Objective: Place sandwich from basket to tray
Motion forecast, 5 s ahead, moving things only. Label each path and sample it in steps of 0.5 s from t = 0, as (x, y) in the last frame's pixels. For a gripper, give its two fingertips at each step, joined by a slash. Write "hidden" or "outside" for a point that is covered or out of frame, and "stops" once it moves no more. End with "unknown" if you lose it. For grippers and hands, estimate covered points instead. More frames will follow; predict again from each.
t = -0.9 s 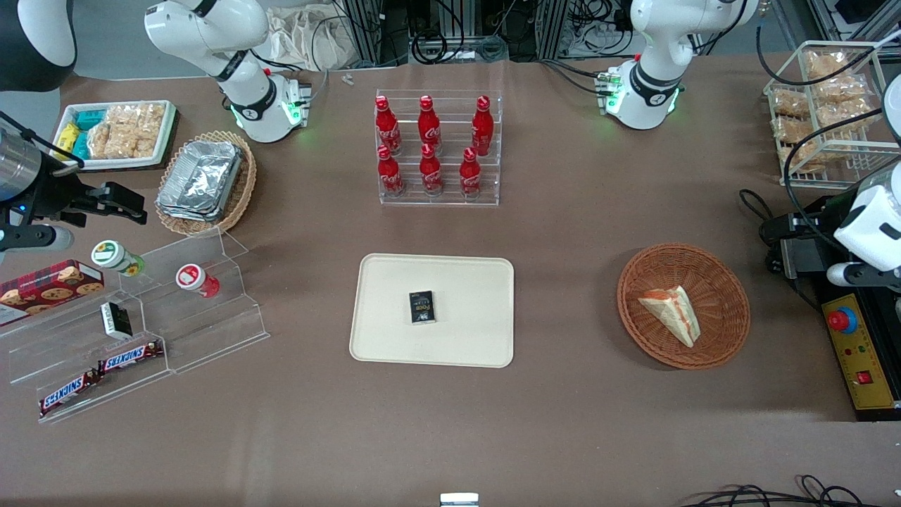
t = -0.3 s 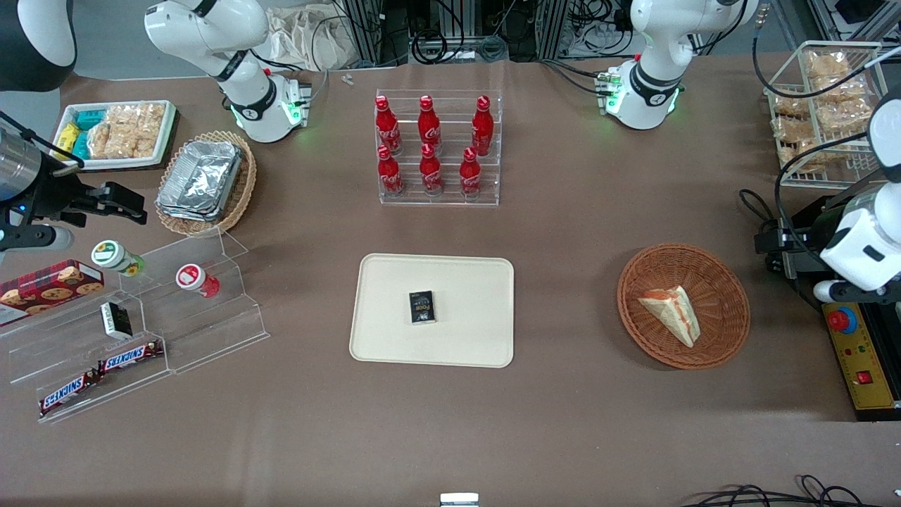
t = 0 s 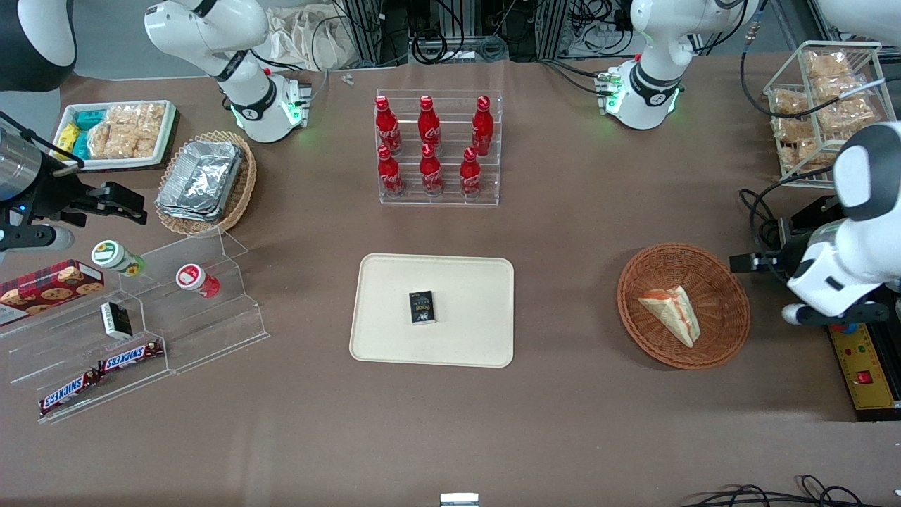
wrapped triangular sandwich: (673, 311) (673, 311) (673, 311) (673, 311) (674, 309) (674, 307) (661, 295) (647, 282) (636, 272) hidden hidden
gripper: (732, 273)/(781, 269) (681, 295)/(719, 279) (670, 306)/(699, 284) (670, 316)/(695, 291) (672, 324)/(696, 300) (675, 316)/(684, 308) (698, 280)/(704, 276) (700, 248)/(708, 246) (611, 274)/(618, 274) (516, 286)/(523, 286) (505, 302)/(511, 302)

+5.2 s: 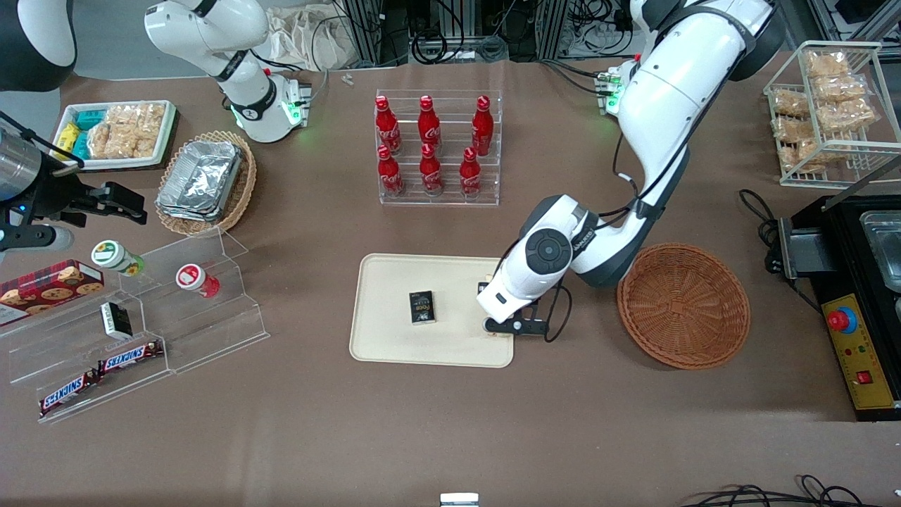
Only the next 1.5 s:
gripper: (496, 305)/(503, 306) (486, 304)/(507, 305) (494, 304)/(533, 303) (595, 303)/(642, 295)

